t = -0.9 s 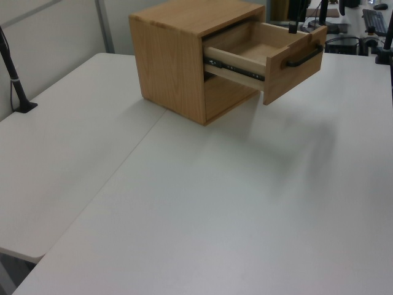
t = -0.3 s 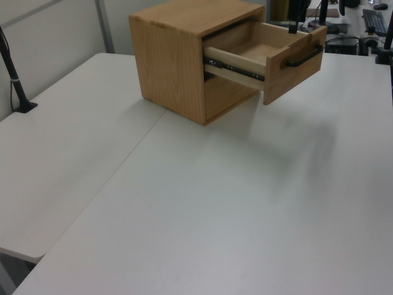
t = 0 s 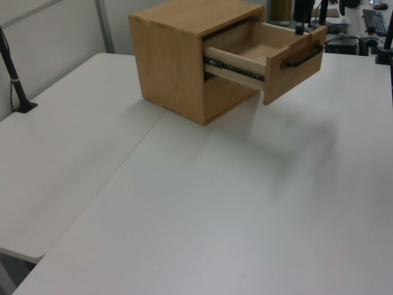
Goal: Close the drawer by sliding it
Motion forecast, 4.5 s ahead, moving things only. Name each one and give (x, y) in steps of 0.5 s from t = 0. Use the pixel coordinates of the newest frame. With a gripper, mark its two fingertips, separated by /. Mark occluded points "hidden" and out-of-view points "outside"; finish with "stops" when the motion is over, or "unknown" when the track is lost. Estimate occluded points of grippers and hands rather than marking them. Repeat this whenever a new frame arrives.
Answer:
wooden drawer with black handle: (269, 57) (269, 57) (269, 57) (269, 57) (239, 49) (218, 43) (211, 41) stops
gripper: (307, 24)/(300, 34) (330, 23)/(328, 34) (336, 45)/(336, 46) (320, 64)/(319, 65) (279, 58)/(279, 58) (245, 48)/(244, 48) (244, 47)/(243, 47) (286, 29)/(272, 38) (310, 29)/(293, 37) (305, 33)/(297, 44)

